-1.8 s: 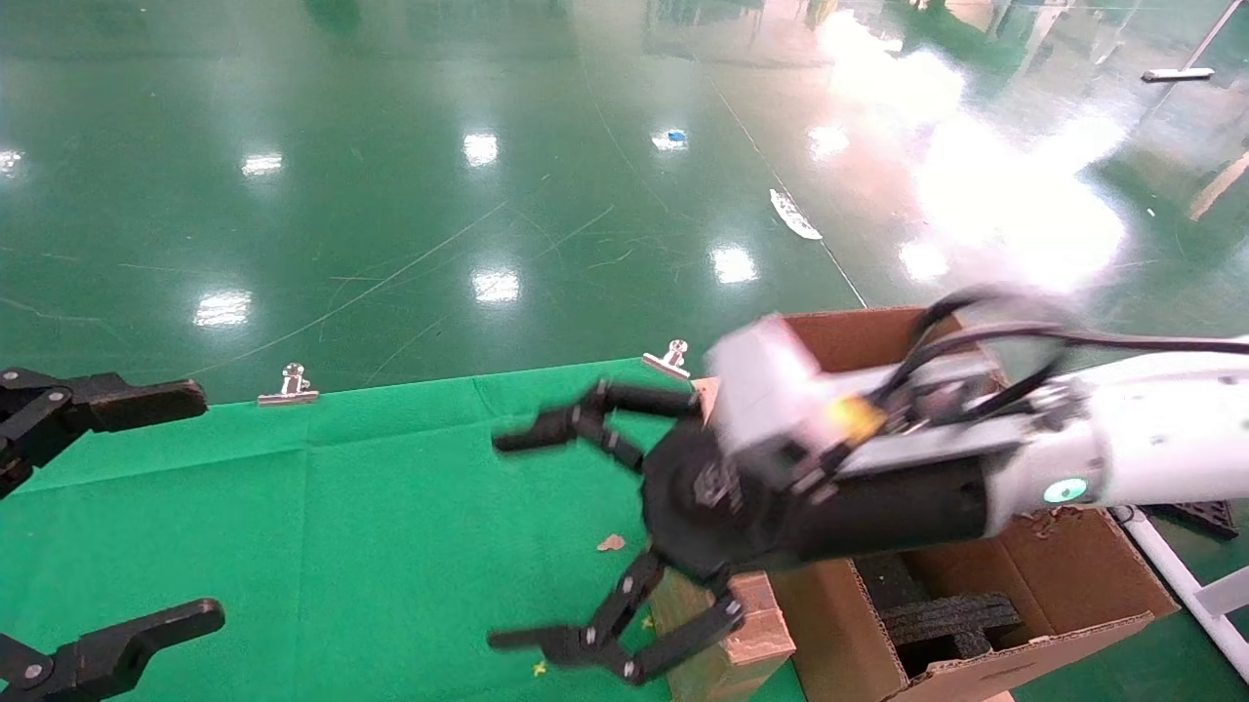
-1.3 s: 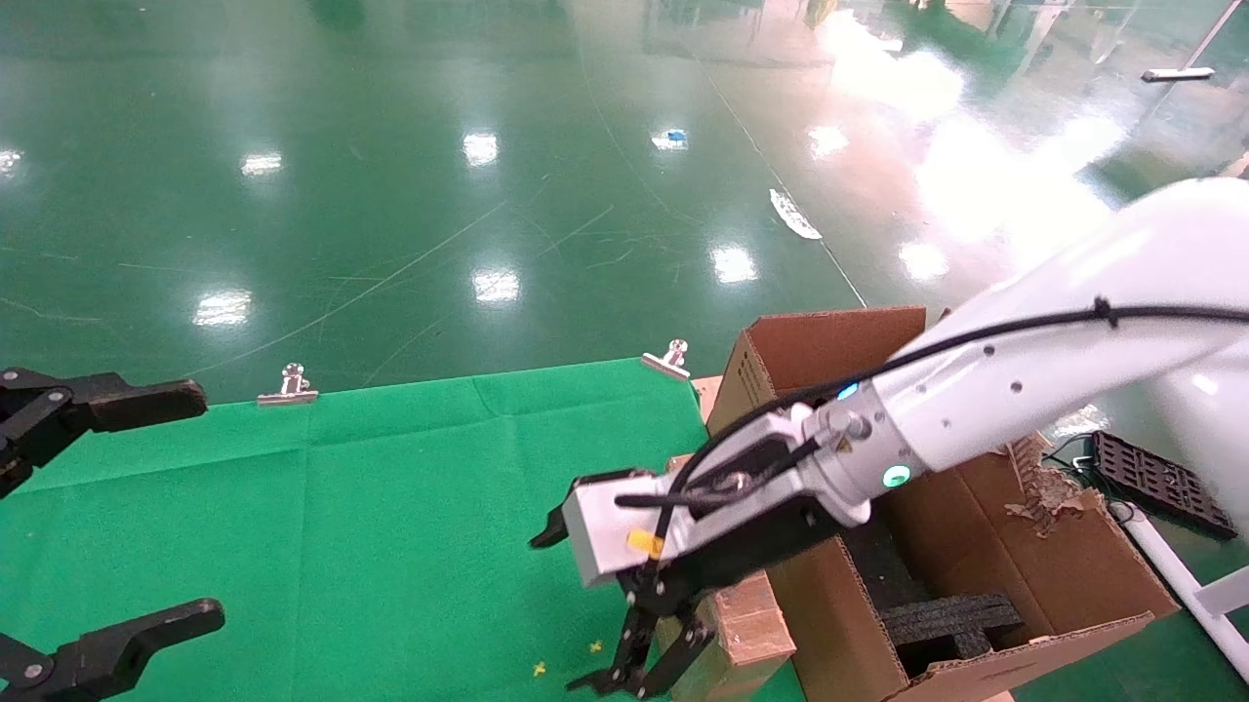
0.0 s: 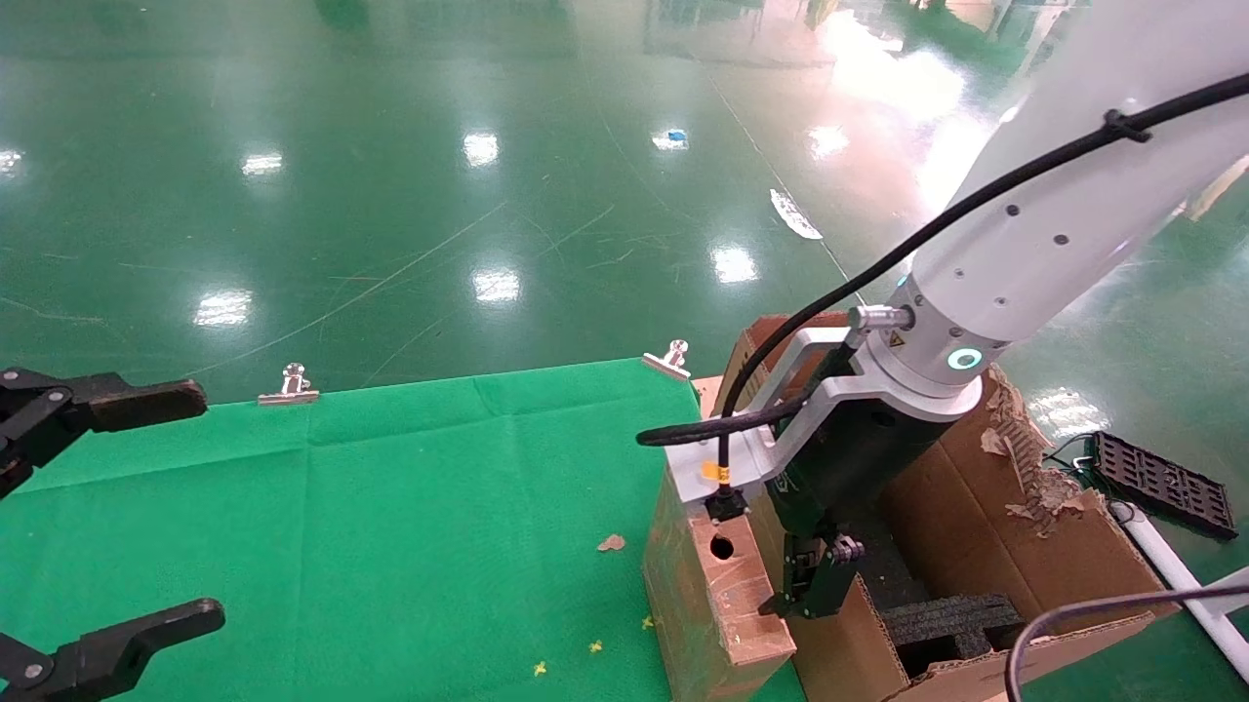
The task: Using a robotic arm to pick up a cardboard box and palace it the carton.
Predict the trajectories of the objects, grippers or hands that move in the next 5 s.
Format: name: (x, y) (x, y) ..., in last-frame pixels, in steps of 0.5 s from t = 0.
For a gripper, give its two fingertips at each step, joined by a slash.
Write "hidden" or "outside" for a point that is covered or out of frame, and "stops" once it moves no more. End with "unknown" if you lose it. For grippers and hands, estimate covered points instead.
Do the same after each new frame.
small brown cardboard box: (714, 581) (714, 581) (714, 581) (721, 577) (729, 572) (724, 558) (796, 187) (982, 361) (988, 440) (982, 494) (960, 509)
robot's left gripper: (110, 597)/(106, 404) (110, 597)/(106, 404) (110, 597)/(106, 404) (110, 597)/(106, 405) (123, 580)/(118, 413) (148, 538)/(143, 438) (158, 498)/(156, 469) (158, 488)/(158, 479) (158, 501)/(156, 467) (147, 539)/(142, 438) (122, 582)/(117, 412)
robot's right gripper: (777, 560)/(747, 466) (745, 553)/(774, 478) (709, 571)/(749, 510) (713, 577)/(751, 515) (732, 584)/(762, 531) (713, 502)/(727, 474) (828, 228)/(841, 216) (976, 338)/(990, 332) (1000, 434)/(1015, 431) (984, 463)/(1000, 461) (947, 500)/(960, 497)

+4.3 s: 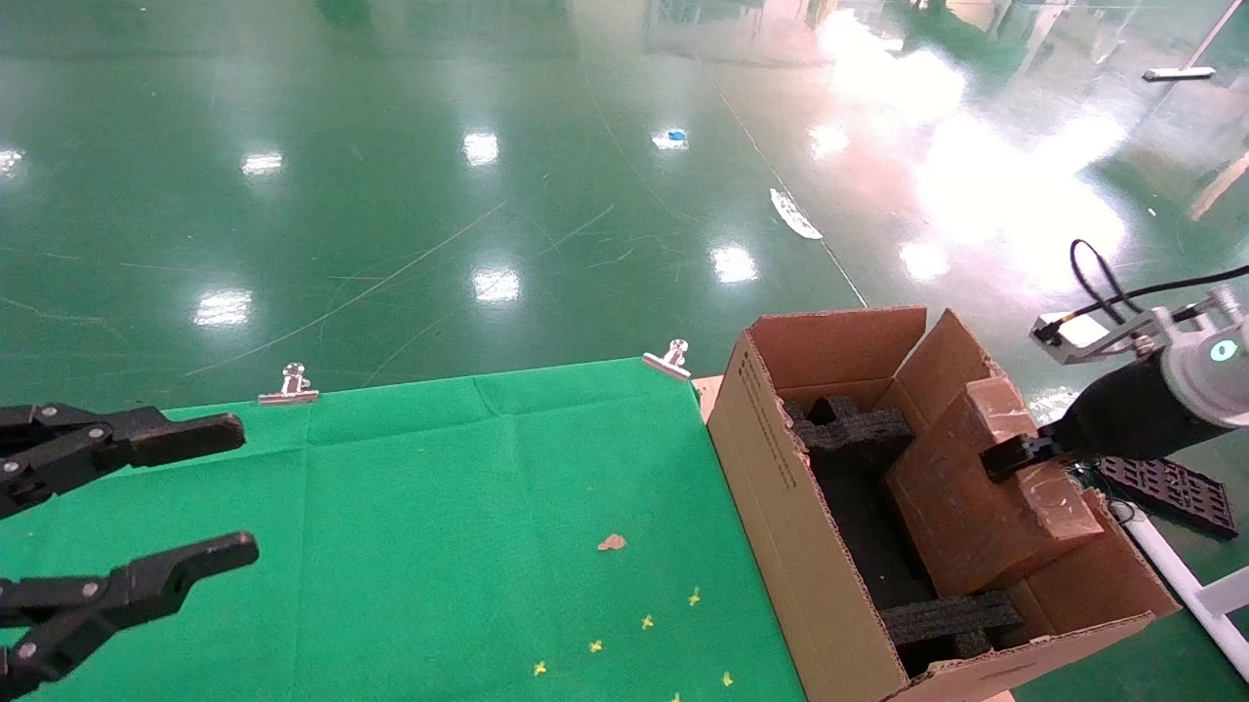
small brown cardboard box: (991, 487) (969, 503) (946, 519) (945, 522) (944, 525) (913, 528) stops
robot's left gripper: (154, 520)/(150, 451) (132, 568)/(126, 419) (113, 594)/(108, 406) stops
robot's right gripper: (994, 452)/(1009, 449) (963, 487)/(976, 485) (940, 504)/(950, 501) (945, 503)/(961, 498) (940, 495)/(975, 483) (927, 365)/(978, 339) (927, 231)/(982, 191) (798, 262)/(841, 216) (663, 314)/(696, 255) (570, 377)/(595, 291) (516, 486)/(530, 345)

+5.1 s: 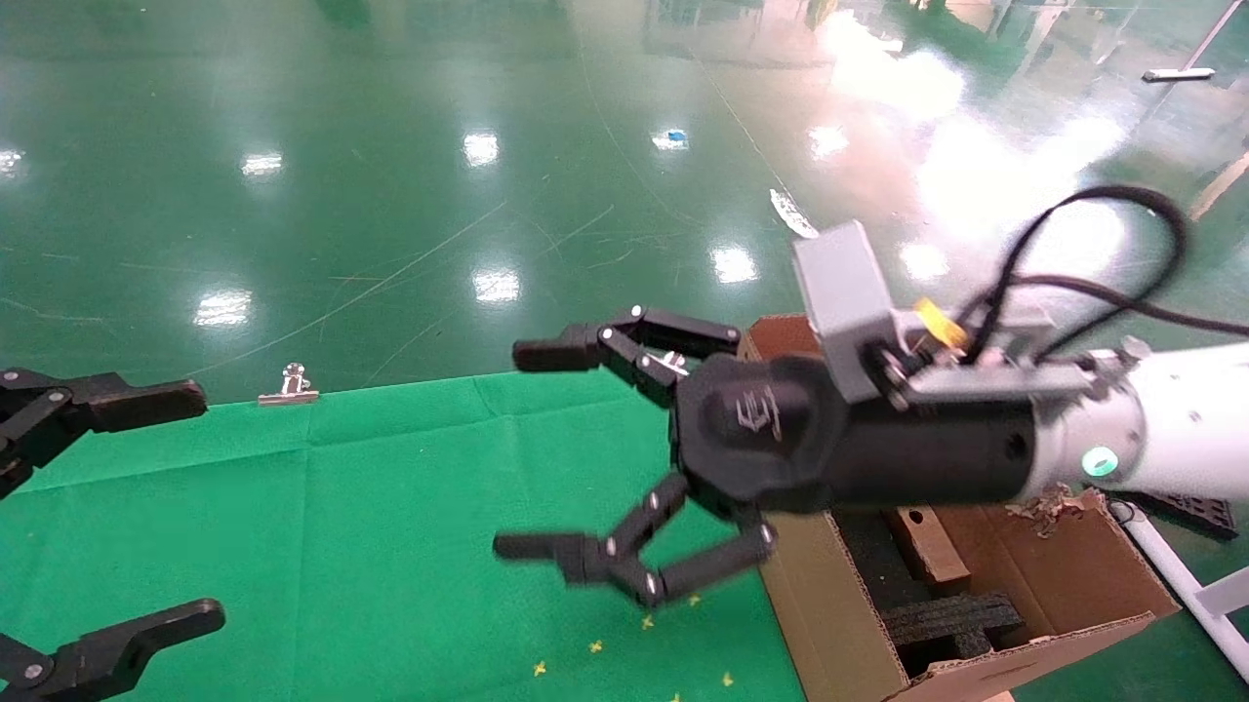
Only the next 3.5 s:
robot's right gripper: (512, 513)/(523, 359) (508, 553)/(515, 379) (509, 540)/(517, 373) stops

